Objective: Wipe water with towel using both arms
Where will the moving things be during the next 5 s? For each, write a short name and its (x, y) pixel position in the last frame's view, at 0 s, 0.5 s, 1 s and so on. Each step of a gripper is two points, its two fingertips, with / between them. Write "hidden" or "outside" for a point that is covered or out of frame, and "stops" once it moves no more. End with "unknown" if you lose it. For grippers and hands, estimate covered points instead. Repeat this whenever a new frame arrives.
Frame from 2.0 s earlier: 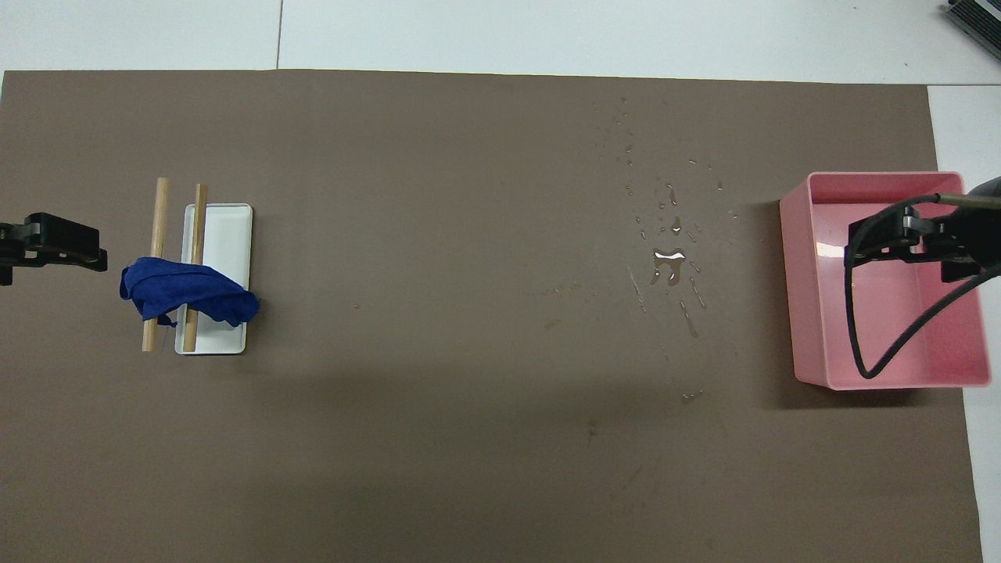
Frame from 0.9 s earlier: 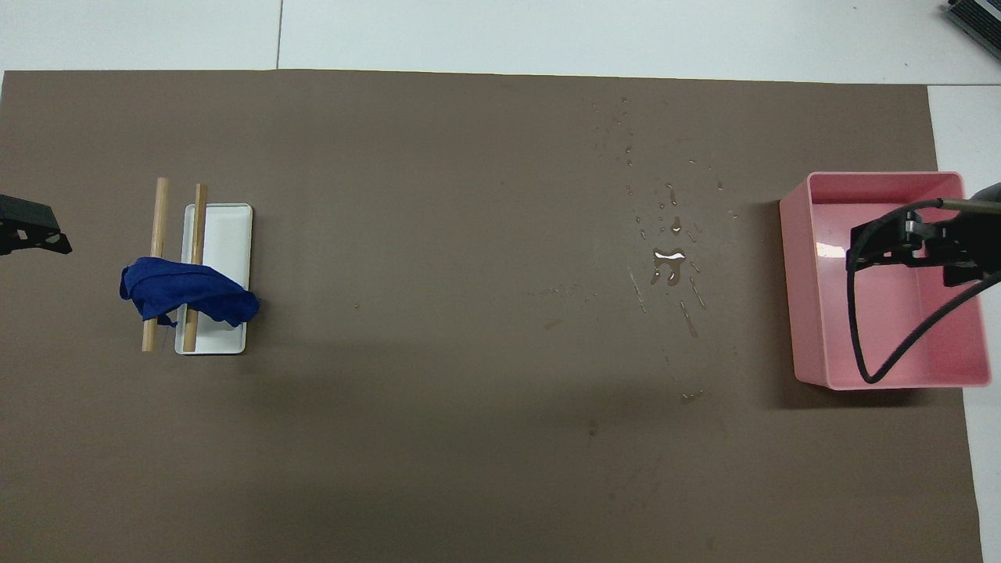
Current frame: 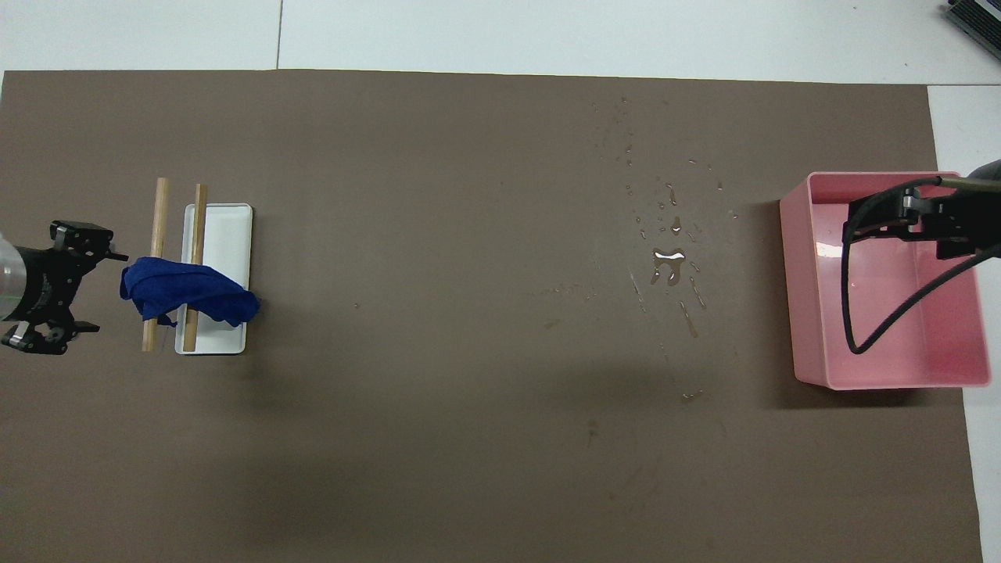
blue towel: (188, 291) (188, 291) (188, 291) (189, 289) (195, 286) (220, 278) (289, 260) (424, 257) (500, 242) (520, 225) (543, 232)
robot's left gripper: (113, 257)/(86, 323) (145, 244)/(125, 306) (147, 249)/(133, 299) (143, 262)/(139, 278) (141, 261)/(136, 276) (175, 252)/(171, 266) (242, 233)/(240, 249) (397, 244)/(399, 261) (477, 226)/(483, 242) (496, 201)/(505, 218) (552, 231)/(560, 248)
robot's right gripper: (939, 249)/(850, 235) (927, 247)/(840, 233) (923, 253)/(837, 240) (923, 255)/(837, 242) (922, 257)/(835, 243) (922, 257)/(835, 243) (876, 253)/(792, 235) (719, 276)/(651, 228) (605, 286)/(560, 218) (576, 273)/(542, 200) (556, 257)/(535, 208)

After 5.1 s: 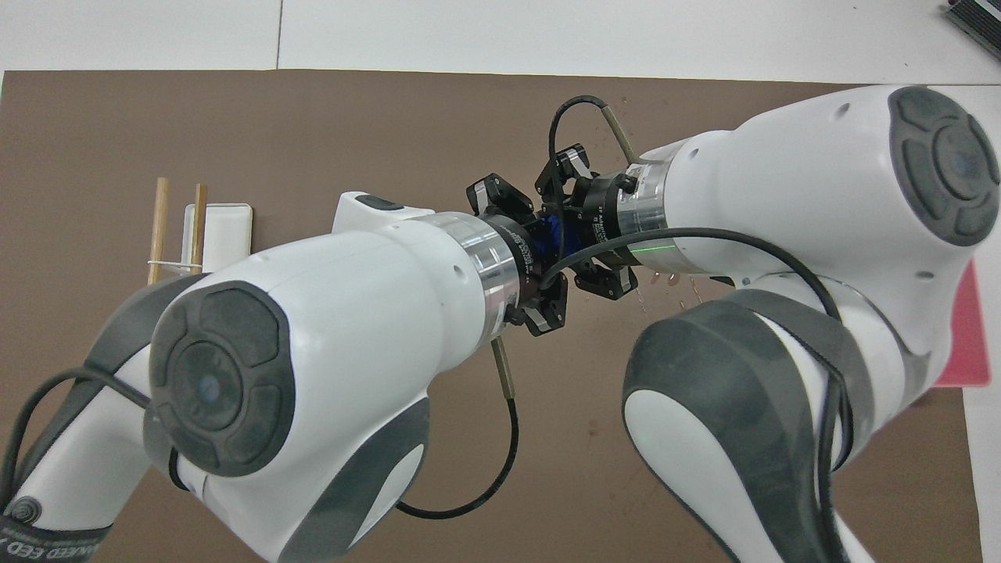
blue towel: (551, 238) (553, 239) (591, 227) (637, 186) (663, 143) (650, 137) (649, 149) (655, 171) (661, 214) (670, 274) (695, 315)
robot's left gripper: (549, 227)/(558, 245) (548, 223)/(559, 249) (453, 195)/(468, 283) (305, 207)/(277, 288) (187, 222)/(125, 277) (140, 277)/(52, 307) (132, 284)/(41, 305) (117, 277)/(26, 299) (139, 261)/(50, 279) (150, 265)/(61, 281) (137, 264)/(48, 282)
robot's right gripper: (552, 248)/(537, 216) (548, 237)/(543, 225) (575, 221)/(571, 211) (662, 163)/(658, 155) (669, 133)/(666, 127) (646, 123)/(643, 117) (639, 166)/(636, 160) (645, 189)/(641, 184) (652, 233)/(649, 228) (655, 303)/(654, 302) (685, 337)/(684, 336)

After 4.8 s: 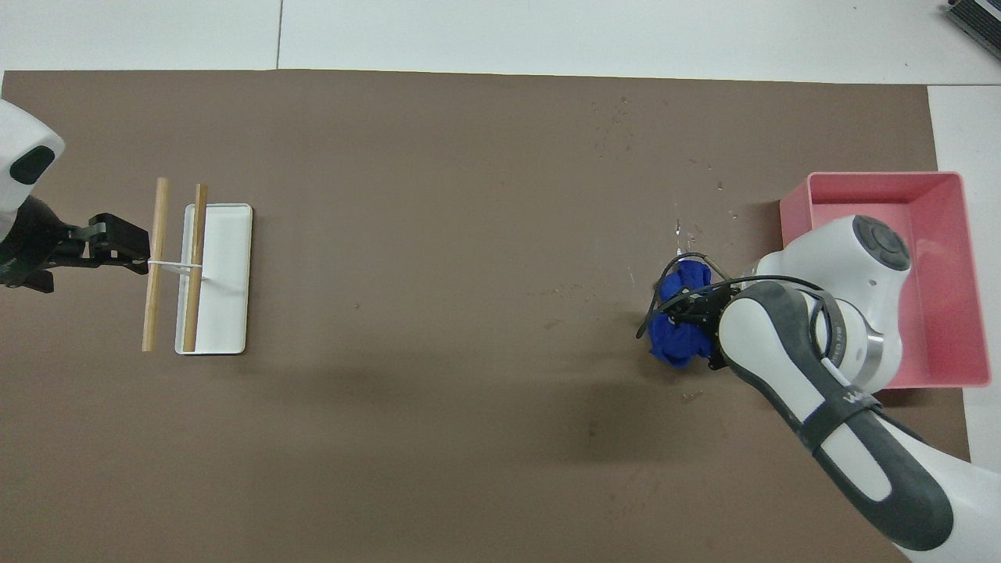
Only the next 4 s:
blue towel: (682, 313) (716, 318) (838, 290) (874, 280) (875, 287) (862, 308) (867, 319) stops
robot's left gripper: (139, 264)/(49, 282) (138, 264)/(48, 281) (154, 245)/(71, 262) (164, 240)/(83, 258) stops
robot's right gripper: (673, 339)/(672, 338) (709, 314)/(708, 313) (836, 278)/(836, 277) (881, 280)/(880, 280) (872, 293)/(871, 292) (896, 313)/(857, 295) (951, 283)/(884, 264) (924, 254)/(848, 242) (950, 246)/(865, 234)

